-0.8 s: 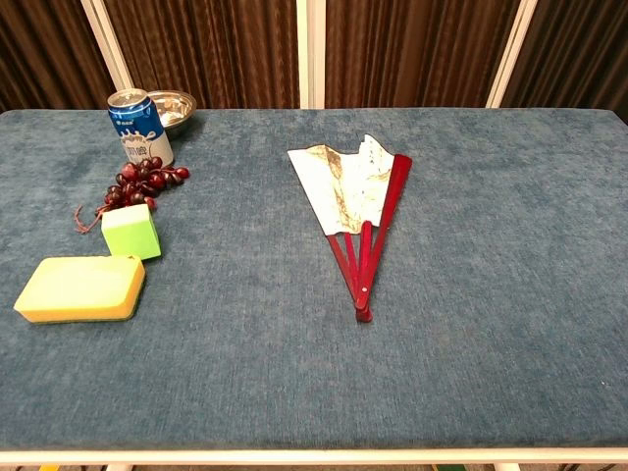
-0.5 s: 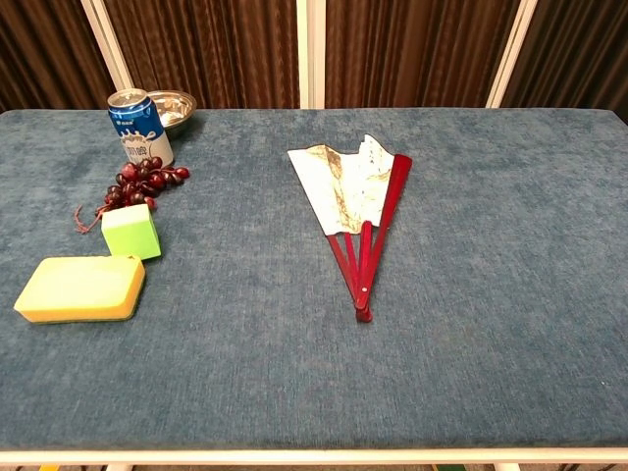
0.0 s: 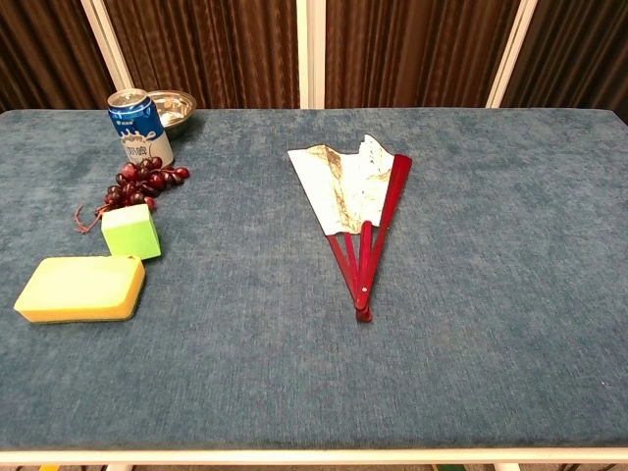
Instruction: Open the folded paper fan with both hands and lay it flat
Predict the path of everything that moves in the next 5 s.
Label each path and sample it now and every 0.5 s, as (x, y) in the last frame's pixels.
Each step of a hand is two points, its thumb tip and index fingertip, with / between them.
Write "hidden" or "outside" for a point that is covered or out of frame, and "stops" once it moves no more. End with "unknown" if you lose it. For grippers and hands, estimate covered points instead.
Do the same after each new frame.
paper folding fan with red ribs: (354, 204) (354, 204) (354, 204) (353, 202) (344, 199) (342, 181) (369, 95) (364, 33) (307, 35) (270, 44) (262, 55)
left robot hand: outside outside outside outside outside outside outside (60, 120)/(77, 24) (183, 118)/(198, 53) (237, 115)/(214, 78) (247, 111)/(208, 88)
right robot hand: outside (478, 163)/(448, 125) (413, 208)/(390, 179) (389, 221)/(368, 195) (374, 210)/(355, 197) (365, 175)/(353, 171) (387, 78)/(378, 71) (382, 8)/(378, 0) (326, 0)/(327, 0) (272, 0)/(278, 0) (265, 2)/(273, 0)

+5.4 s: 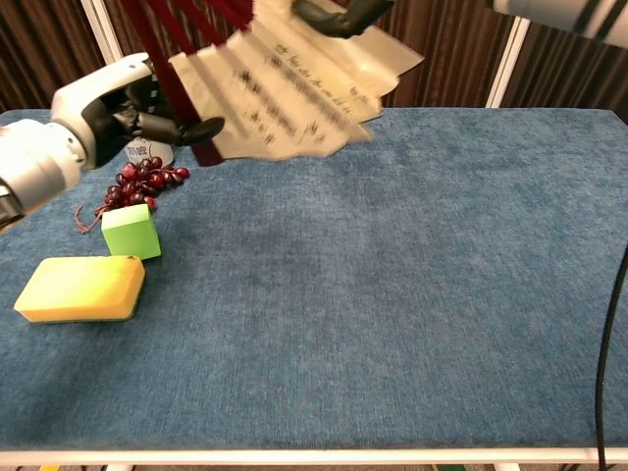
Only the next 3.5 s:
paper folding fan with red ribs: (272, 65) (304, 65) (320, 71) (331, 87) (344, 136) (360, 182) (382, 214) (382, 214)
left robot hand: (223, 123)/(190, 102) (165, 132)/(151, 103) (136, 133)/(132, 108) (124, 140)/(127, 122) (144, 172)/(156, 127) (146, 189)/(171, 82) (132, 178)/(153, 59) outside
right robot hand: (292, 6)/(297, 0) (413, 1)/(415, 0) (474, 16)/(467, 7) (510, 43)/(494, 26) (509, 109)/(483, 64) (525, 187)/(474, 75) (564, 235)/(498, 126) outside

